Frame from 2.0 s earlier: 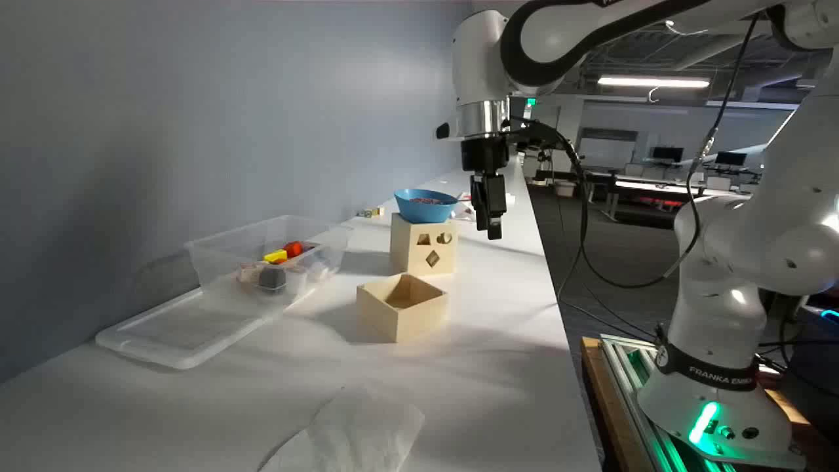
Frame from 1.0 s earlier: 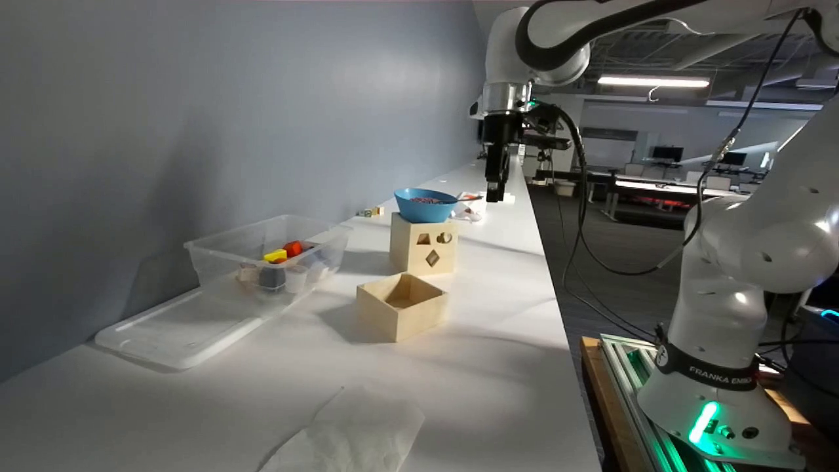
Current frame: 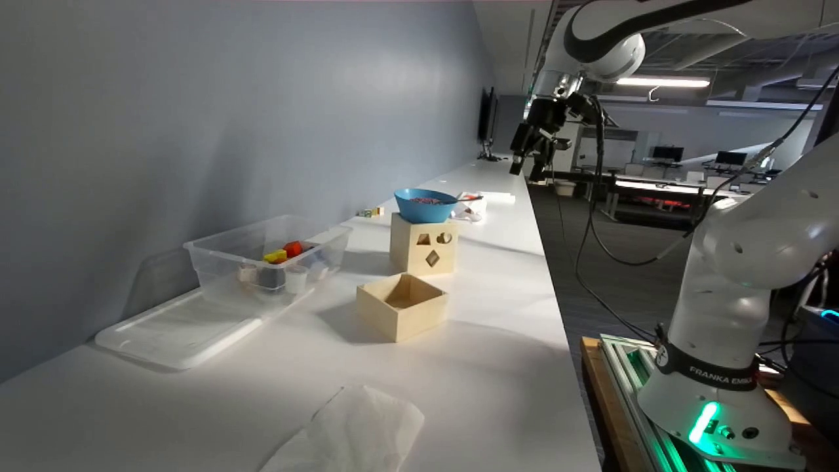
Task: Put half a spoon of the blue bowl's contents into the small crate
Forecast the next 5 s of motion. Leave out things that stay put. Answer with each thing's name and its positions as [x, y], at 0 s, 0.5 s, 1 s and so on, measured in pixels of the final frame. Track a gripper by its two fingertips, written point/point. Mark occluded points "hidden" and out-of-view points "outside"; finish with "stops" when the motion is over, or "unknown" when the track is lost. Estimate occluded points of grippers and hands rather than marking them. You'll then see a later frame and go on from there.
gripper: [533, 181]/[515, 175] [536, 190]/[514, 181] [525, 186]/[503, 173] [522, 199]/[500, 185] [522, 201]/[501, 187] [509, 203]/[491, 185] [501, 206]/[485, 186] [496, 209]/[480, 188] [490, 214]/[475, 190] stops

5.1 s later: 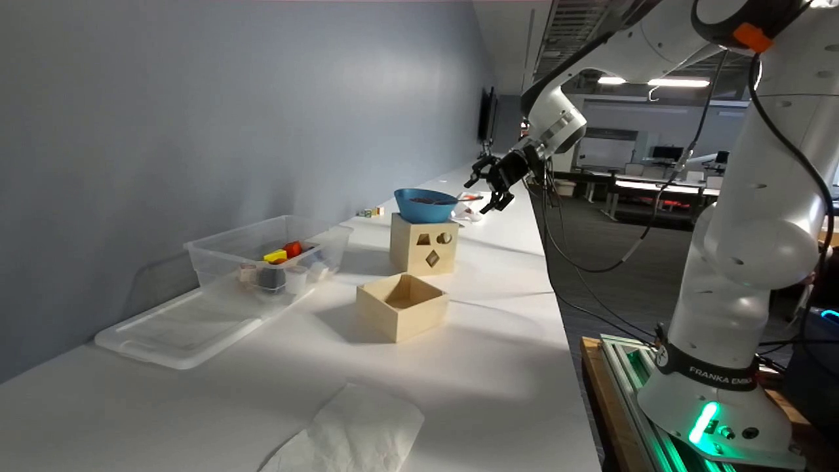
metal spoon with red handle: [451, 203] [451, 203] [451, 203] [451, 203] [449, 201] [444, 191] [446, 179] [460, 170] [464, 162] stops
gripper: [483, 214]/[468, 190] [477, 210]/[463, 185] [479, 206]/[464, 181] [477, 206]/[463, 180] [471, 204]/[464, 190] [469, 186]/[468, 185] [475, 175]/[475, 173] [496, 156]/[495, 155] [499, 156]/[498, 154] [517, 143]/[516, 142] [494, 144]/[494, 143]

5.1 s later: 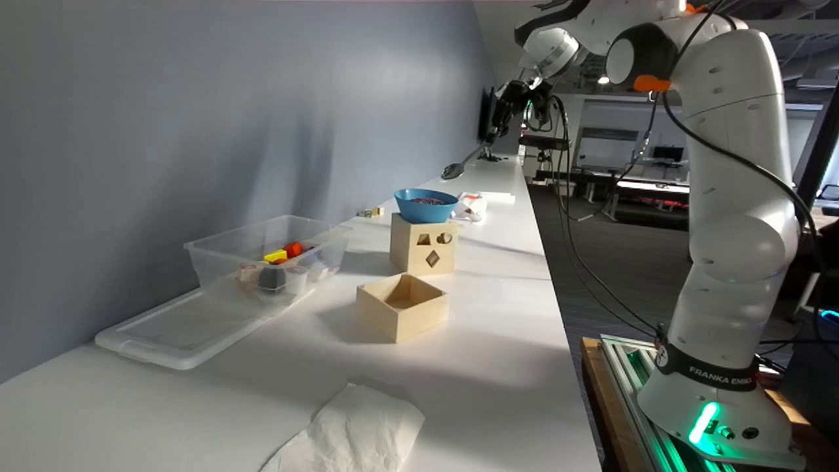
metal spoon with red handle: [465, 160] [459, 160] [455, 164] [452, 168] [447, 171] [442, 174] [442, 178] [442, 183] [442, 188] stops
gripper: [491, 144]/[491, 143] [485, 144]/[485, 143] [465, 143]/[465, 142] [471, 150]/[471, 149] [463, 150]/[463, 149] [460, 153]/[460, 152] [458, 157]/[458, 157] [458, 163]/[458, 163] [459, 170]/[459, 169] [462, 174]/[462, 174] [465, 180]/[464, 179]

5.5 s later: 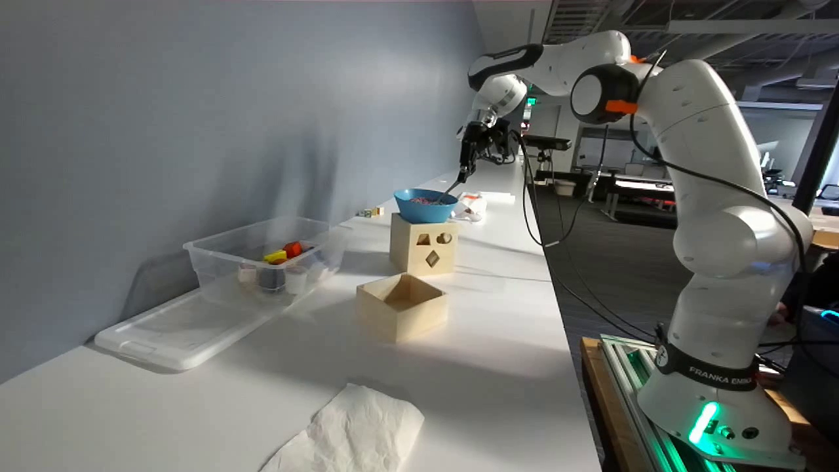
metal spoon with red handle: [443, 195] [442, 197] [441, 198] [440, 198] [438, 198] [437, 194] [435, 192] [436, 190] [436, 187] [435, 184] [434, 181]

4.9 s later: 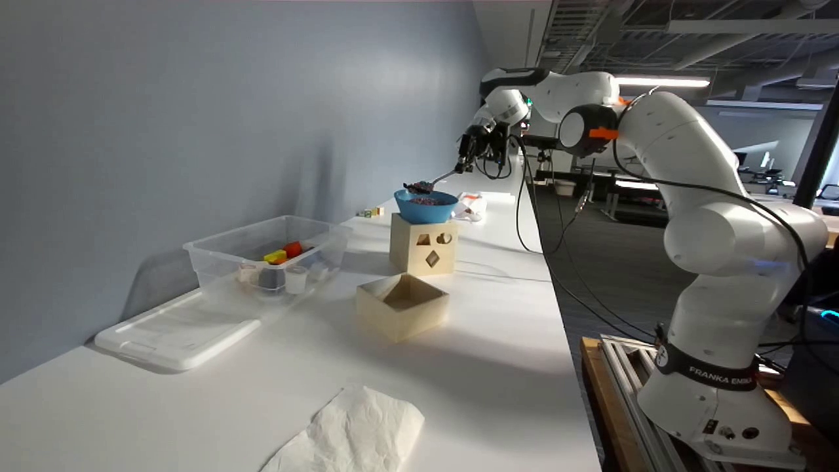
metal spoon with red handle: [434, 181] [434, 179] [434, 177] [433, 175] [430, 169] [430, 167] [429, 165] [429, 163] [428, 163] [424, 165] [419, 170]
gripper: [460, 174]/[460, 172] [461, 173]/[461, 171] [461, 171]/[461, 169] [459, 168]/[459, 166] [456, 164]/[456, 162] [456, 162]/[456, 160] [455, 160]/[455, 159] [454, 158]/[454, 156] [454, 158]/[454, 156] [451, 159]/[451, 158] [440, 163]/[440, 161]

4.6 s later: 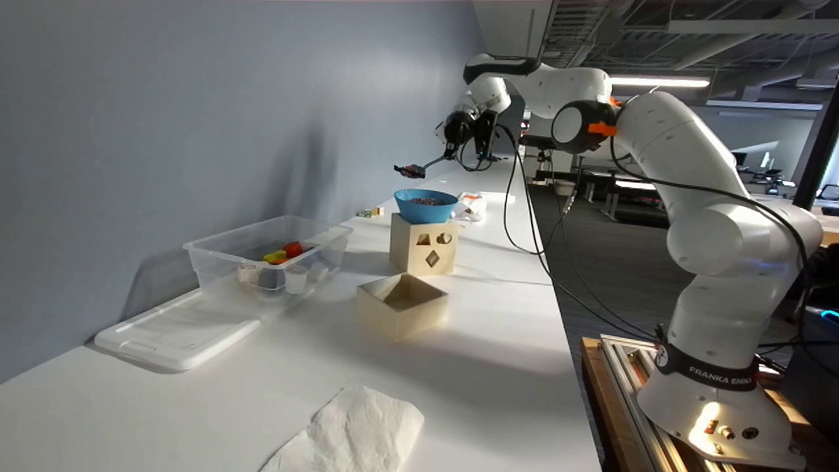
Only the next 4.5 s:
metal spoon with red handle: [423, 165] [418, 172] [413, 178] [414, 184] [415, 189] [417, 192] [419, 195] [419, 197] [419, 202] [420, 205]
gripper: [449, 160]/[449, 158] [438, 164]/[439, 162] [434, 171]/[434, 170] [434, 176]/[434, 174] [433, 176]/[433, 174] [434, 177]/[434, 175] [434, 176]/[435, 175] [433, 178]/[434, 176] stops

